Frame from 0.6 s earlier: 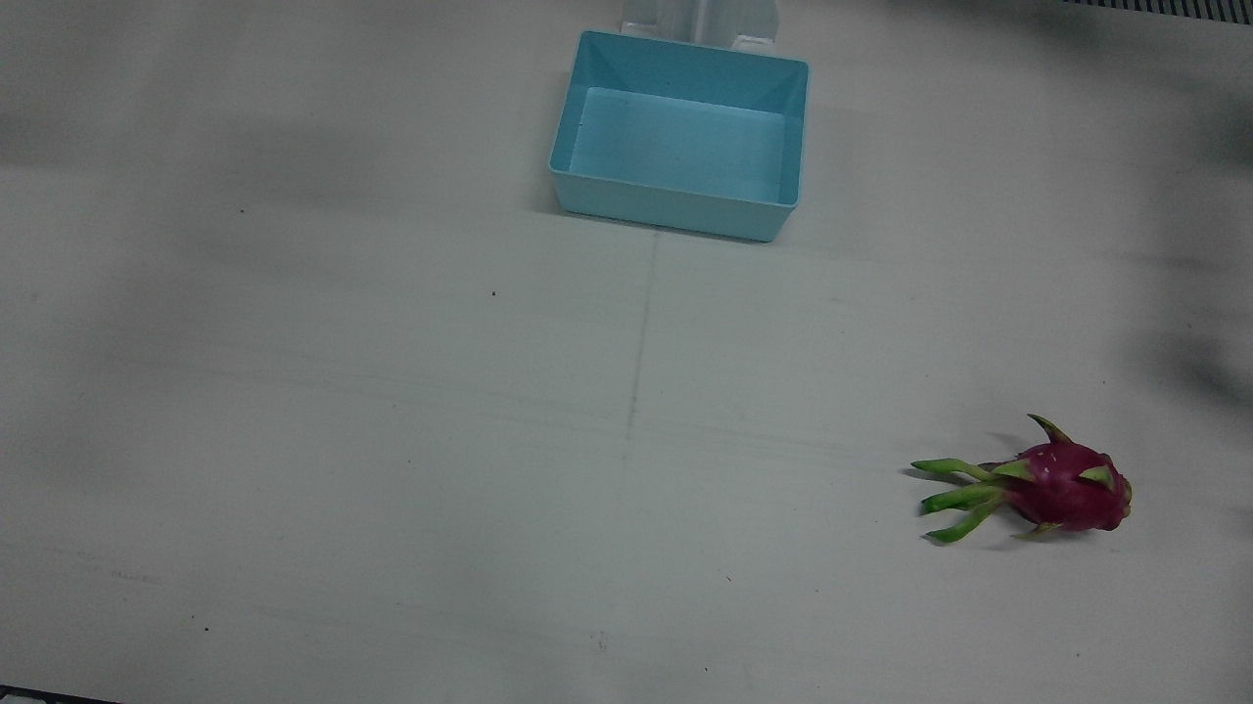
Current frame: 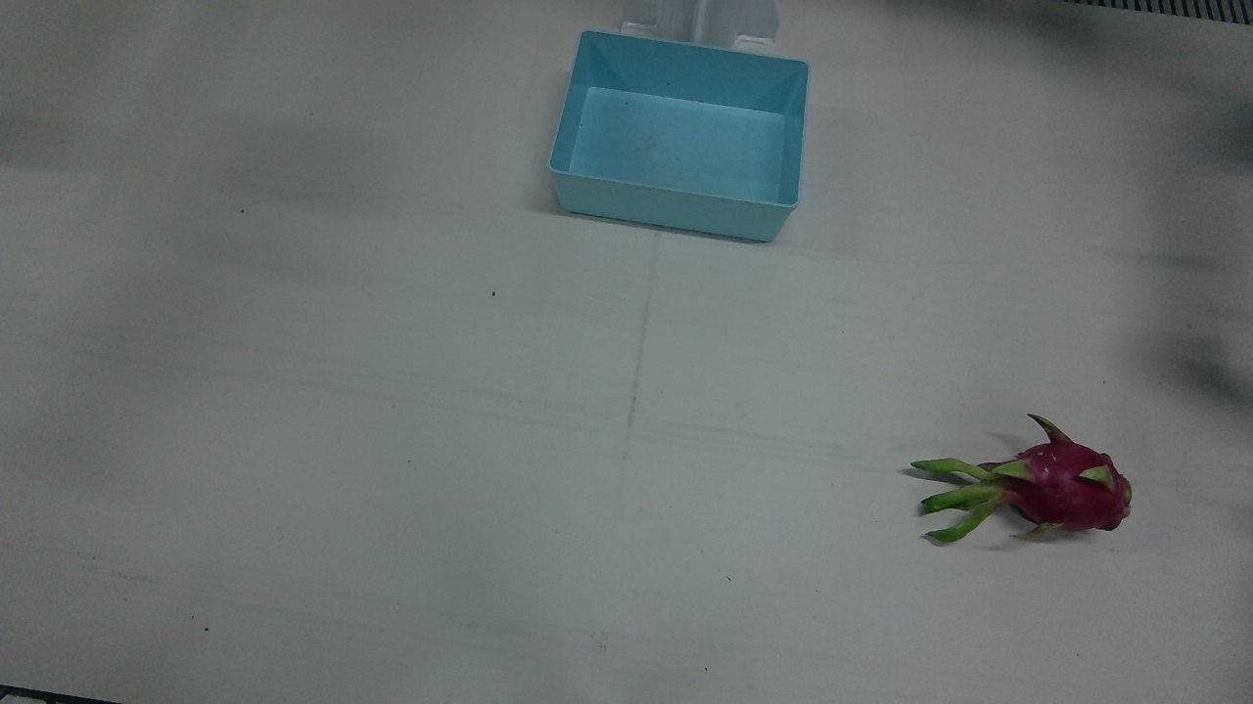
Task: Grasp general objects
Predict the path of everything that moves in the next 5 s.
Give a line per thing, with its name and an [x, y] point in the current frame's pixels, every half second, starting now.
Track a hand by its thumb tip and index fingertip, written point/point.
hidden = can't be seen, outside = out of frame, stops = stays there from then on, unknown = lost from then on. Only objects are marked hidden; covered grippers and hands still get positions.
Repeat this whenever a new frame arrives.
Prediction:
white five-fingered robot hand: outside outside outside outside [1145, 433]/[1095, 501] [1123, 433]/[1058, 519] [1102, 436]/[1028, 527] [1080, 441]/[1015, 511] [1069, 446]/[1011, 497] [1069, 447]/[1015, 486] [1069, 446]/[1018, 478]

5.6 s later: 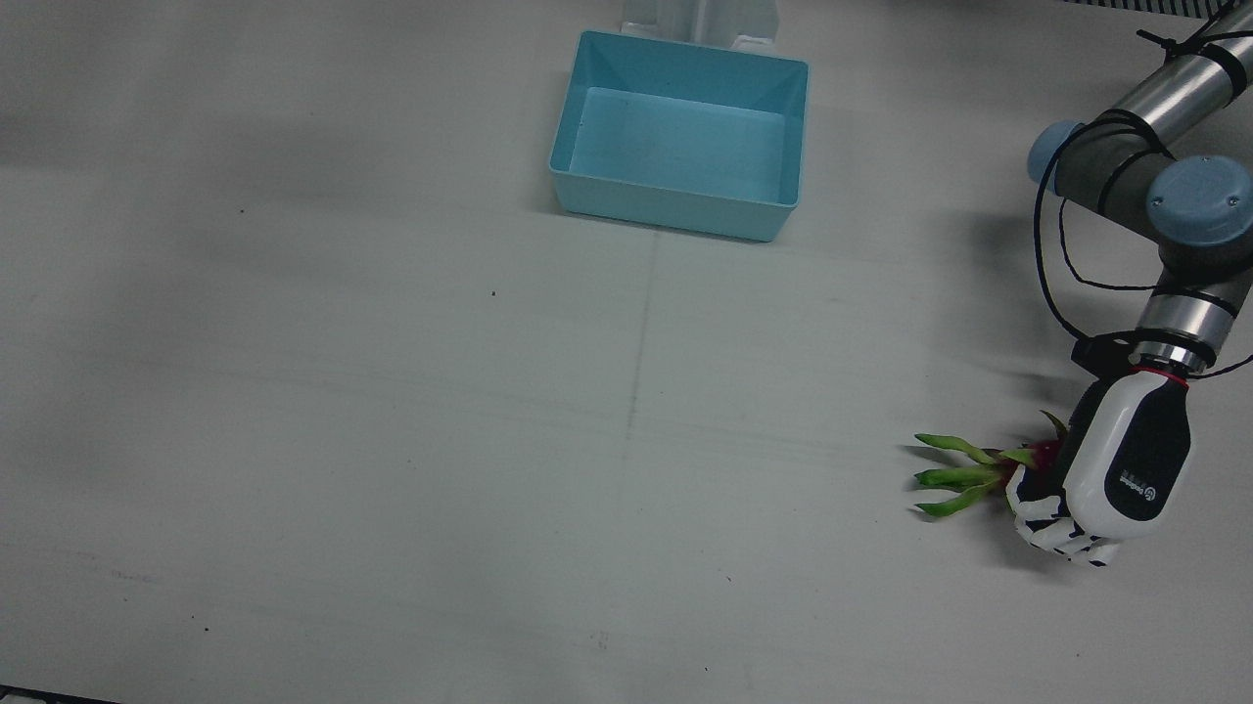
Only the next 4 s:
pink dragon fruit with green leaves: [1036, 473] [994, 421] [938, 351] [821, 204] hidden hidden hidden hidden [683, 100]
white five-fingered robot hand: [1069, 444]/[1022, 469] [1029, 401]/[974, 421] [976, 342]/[911, 355] [861, 207]/[784, 205] [785, 122]/[703, 114] [737, 74]/[657, 66] [689, 25]/[610, 17] [708, 47]/[637, 34] [732, 72]/[668, 55]

